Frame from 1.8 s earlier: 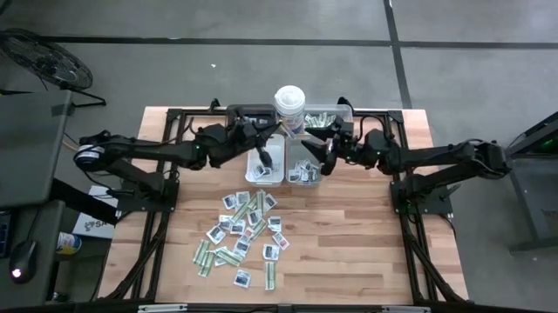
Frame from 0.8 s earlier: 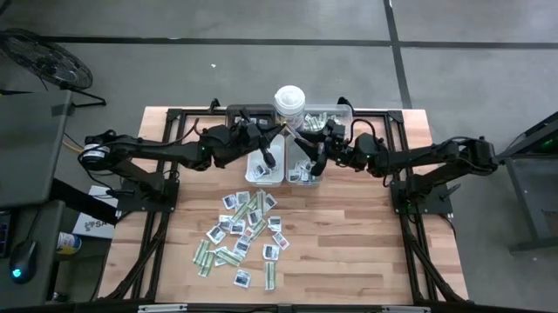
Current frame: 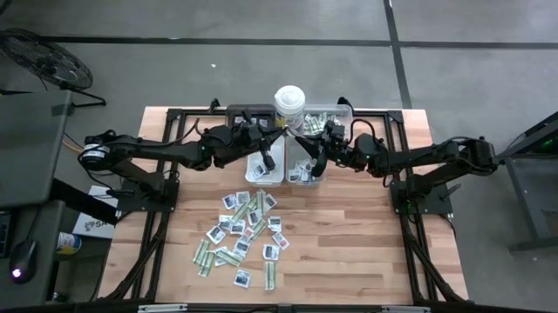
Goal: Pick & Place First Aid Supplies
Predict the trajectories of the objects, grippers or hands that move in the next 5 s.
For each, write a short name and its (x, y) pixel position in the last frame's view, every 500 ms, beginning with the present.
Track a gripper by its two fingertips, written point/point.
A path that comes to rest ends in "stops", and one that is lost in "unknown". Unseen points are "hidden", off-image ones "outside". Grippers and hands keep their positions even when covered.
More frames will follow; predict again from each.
green wrapped bandage: (292, 133) (303, 121) (323, 114) (333, 118) (330, 126) stops
robot's left gripper: (286, 129)/(286, 129) (276, 120)/(280, 126) (246, 119)/(249, 128) (246, 121)/(250, 130) (246, 121)/(250, 130) (246, 125)/(249, 133) (236, 148)/(238, 156) (236, 188)/(235, 195) (234, 207)/(233, 214) (233, 214)/(230, 221) (237, 215)/(232, 221)
robot's right gripper: (295, 137)/(295, 137) (303, 126)/(303, 126) (336, 116)/(336, 116) (332, 118)/(332, 118) (329, 120)/(330, 120) (329, 117)/(332, 118) (333, 102)/(335, 102) (349, 94)/(350, 92) (346, 108)/(346, 104) (341, 113)/(342, 110) (341, 115)/(341, 111)

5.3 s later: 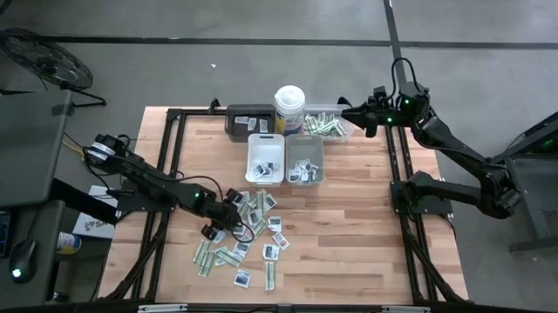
green wrapped bandage: (242, 210) (244, 209) (246, 207) (250, 203) (260, 192) (270, 181) (281, 169) (294, 153) stops
robot's left gripper: (238, 216)/(233, 222) (240, 213)/(236, 219) (240, 214)/(239, 217) (243, 216)/(243, 216) (247, 212)/(247, 212) (261, 195)/(261, 195) (275, 164)/(275, 164) (283, 156)/(283, 156) stops
robot's right gripper: (341, 115)/(341, 112) (341, 115)/(341, 112) (341, 115)/(341, 112) (341, 116)/(341, 113) (341, 116)/(341, 113) (340, 117)/(341, 114) (325, 141)/(324, 137) (309, 145)/(307, 141) (302, 152)/(298, 147) (297, 149)/(295, 146) (296, 147)/(296, 147)

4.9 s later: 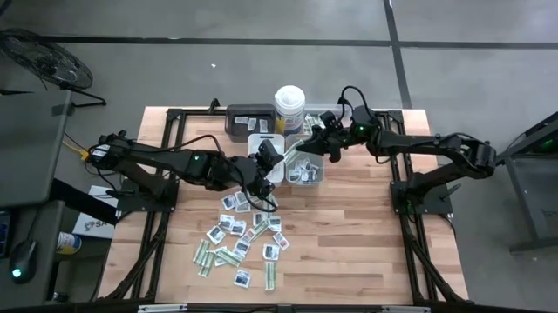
green wrapped bandage: (293, 151) (291, 150) (296, 134) (312, 117) (326, 119) (326, 123) stops
robot's left gripper: (283, 155)/(283, 155) (280, 153)/(278, 155) (252, 146)/(250, 153) (239, 153)/(239, 160) (228, 154)/(230, 161) (227, 156)/(230, 162) (228, 157)/(230, 164) (229, 162)/(231, 168) (231, 171)/(232, 177) (245, 193)/(243, 200) (253, 200)/(250, 206)
robot's right gripper: (296, 148)/(296, 147) (296, 147)/(296, 147) (301, 130)/(301, 130) (314, 113)/(314, 113) (333, 112)/(333, 112) (330, 120)/(330, 120) (327, 120)/(330, 120) (331, 114)/(337, 114) (343, 111)/(350, 110) (339, 116)/(345, 113) (336, 119)/(342, 117)

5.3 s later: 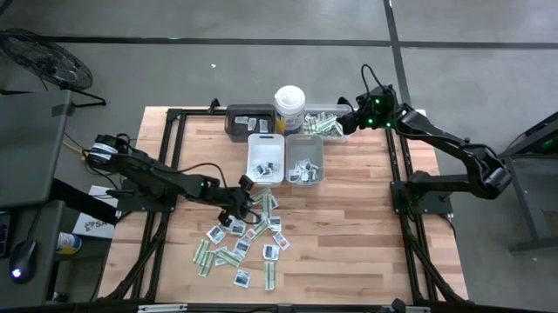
green wrapped bandage: (260, 197) (260, 197) (260, 197) (260, 197) (260, 197) (260, 197) (261, 197) (267, 199) (274, 201) (280, 196) (288, 181)
green wrapped bandage: (267, 205) (267, 205) (267, 205) (267, 205) (267, 205) (267, 205) (268, 206) (275, 209) (282, 213) (286, 215) (286, 215)
robot's left gripper: (254, 202)/(251, 207) (255, 198)/(252, 203) (257, 196)/(251, 204) (258, 197)/(252, 204) (259, 194)/(253, 201) (258, 196)/(255, 200) (257, 200)/(257, 200) (260, 200)/(260, 200) (266, 205)/(266, 205) (275, 195)/(275, 195) (284, 169)/(284, 169)
robot's right gripper: (336, 120)/(342, 117) (336, 120)/(342, 118) (336, 120)/(342, 118) (336, 120)/(342, 118) (335, 121)/(342, 118) (335, 121)/(342, 119) (336, 122)/(342, 120) (335, 122)/(341, 121) (335, 123)/(341, 121) (333, 124)/(338, 123) (320, 140)/(320, 137)

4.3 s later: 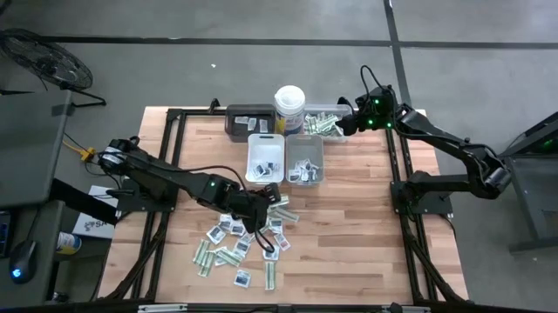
green wrapped bandage: (277, 202) (285, 187) (292, 172) (300, 157) (300, 157) (299, 156) (299, 156) (312, 140) (324, 124) (327, 121) (323, 125)
robot's left gripper: (272, 201)/(272, 201) (277, 181)/(277, 181) (291, 161)/(291, 161) (294, 162)/(294, 162) (294, 162)/(294, 162) (294, 162)/(294, 162) (291, 154)/(287, 156) (260, 141)/(259, 148) (245, 148)/(246, 156) (245, 157)/(247, 164) (241, 153)/(244, 160)
robot's right gripper: (335, 123)/(341, 121) (326, 129)/(328, 127) (314, 150)/(313, 145) (310, 159)/(308, 153) (307, 159)/(306, 156) (306, 156)/(306, 156) (306, 152)/(306, 152) (314, 128)/(314, 128) (337, 117)/(337, 117) (330, 121)/(330, 121) (326, 120)/(326, 120)

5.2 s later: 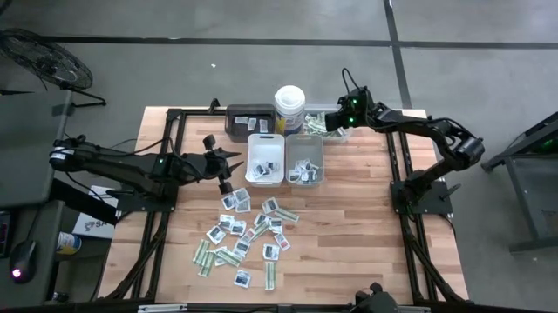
square white and blue packet: (229, 202) (229, 202) (229, 202) (229, 202) (229, 202) (229, 202) (229, 202) (229, 202) (230, 200) (236, 194) (249, 174)
robot's left gripper: (241, 154)/(244, 161) (239, 167)/(240, 175) (226, 184)/(225, 191) (224, 191)/(224, 198) (223, 193)/(224, 199) (224, 196)/(225, 202) (223, 198)/(224, 204) (224, 201)/(224, 201) (222, 206)/(222, 206) (235, 198)/(235, 198) (249, 176)/(249, 176)
robot's right gripper: (325, 120)/(327, 120) (325, 113)/(331, 112) (331, 108)/(335, 105) (335, 119)/(336, 114) (339, 132)/(339, 126) (334, 156)/(333, 147) (332, 159)/(332, 151) (332, 159)/(332, 151) (332, 157)/(333, 149) (332, 154)/(333, 146) (332, 151)/(334, 143)

